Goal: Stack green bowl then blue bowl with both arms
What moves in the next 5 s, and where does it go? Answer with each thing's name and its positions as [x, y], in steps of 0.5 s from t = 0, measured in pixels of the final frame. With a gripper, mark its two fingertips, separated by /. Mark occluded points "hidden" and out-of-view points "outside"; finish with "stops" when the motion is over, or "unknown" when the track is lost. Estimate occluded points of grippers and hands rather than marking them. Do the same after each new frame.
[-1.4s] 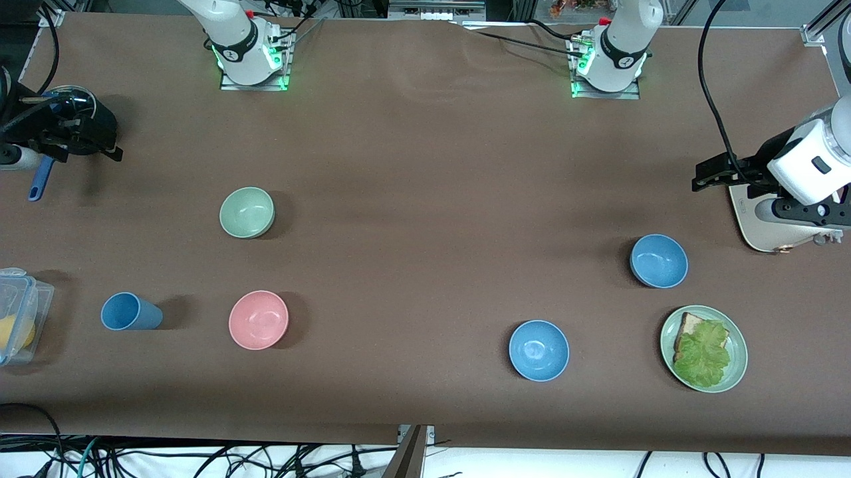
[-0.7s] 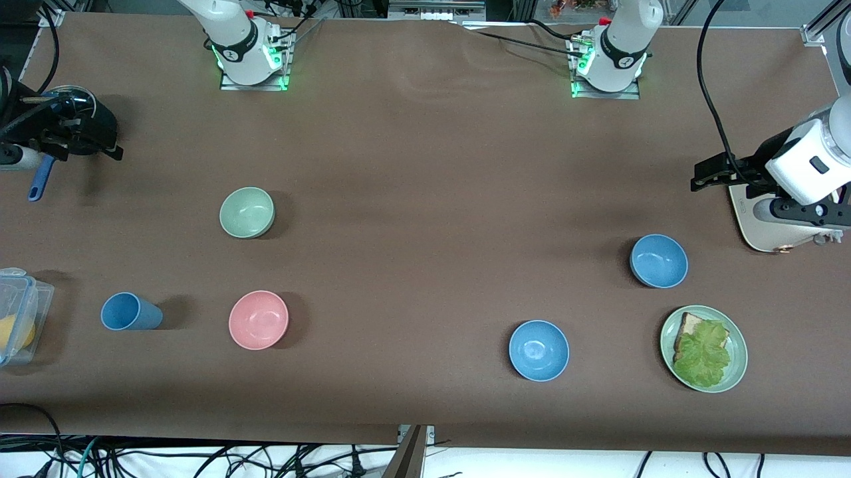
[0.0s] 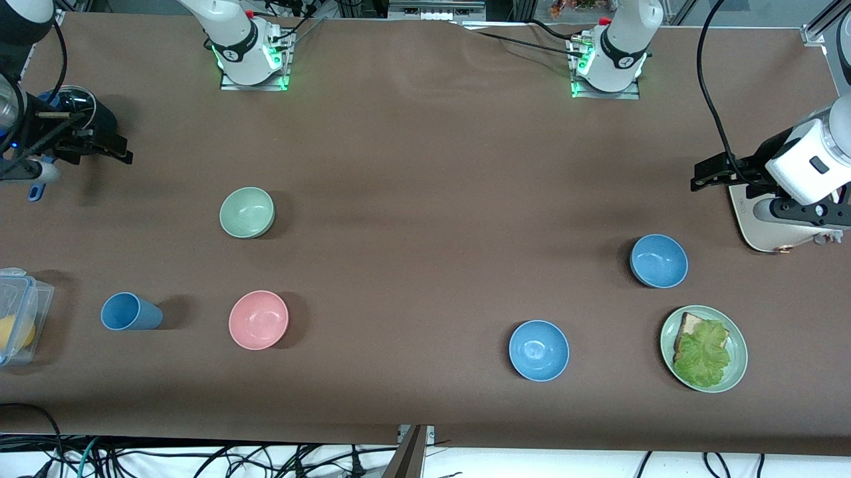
green bowl: [247, 212] [247, 212] [247, 212] [247, 212] [247, 212] [247, 212] [248, 212] [261, 212] [332, 215] [420, 220] [441, 216]
robot's right gripper: [80, 160]/[128, 159] [86, 164]/[134, 163] [94, 164]/[140, 163] [107, 167]/[152, 166] [156, 200]/[194, 199] [195, 216]/[227, 215] [217, 213]/[230, 213] [227, 213]/[228, 213] [306, 208]/[307, 208] [412, 211]/[413, 211] [409, 215]/[427, 222]

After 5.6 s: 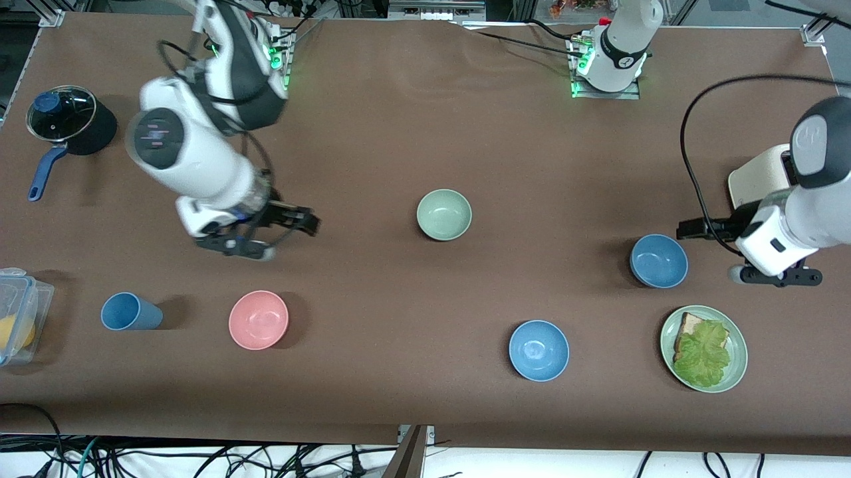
blue bowl: [658, 260] [658, 260] [658, 260] [658, 260] [649, 265] [575, 240] [501, 215] [440, 196] [440, 199] [445, 214] [444, 214]
robot's left gripper: [679, 234]/[723, 236] [681, 268]/[718, 268] [675, 271]/[709, 271] [676, 271]/[690, 271] [673, 267]/[675, 267] [579, 241]/[581, 242] [487, 206]/[489, 206] [465, 200]/[467, 201] [463, 199]/[465, 200] [459, 213]/[479, 214] [500, 220]/[541, 219]
robot's right gripper: [271, 223]/[311, 231] [127, 200]/[170, 203] [38, 171]/[91, 169] [64, 163]/[115, 163] [65, 160]/[116, 161] [65, 164]/[115, 165] [63, 165]/[113, 167] [59, 165]/[109, 167] stops

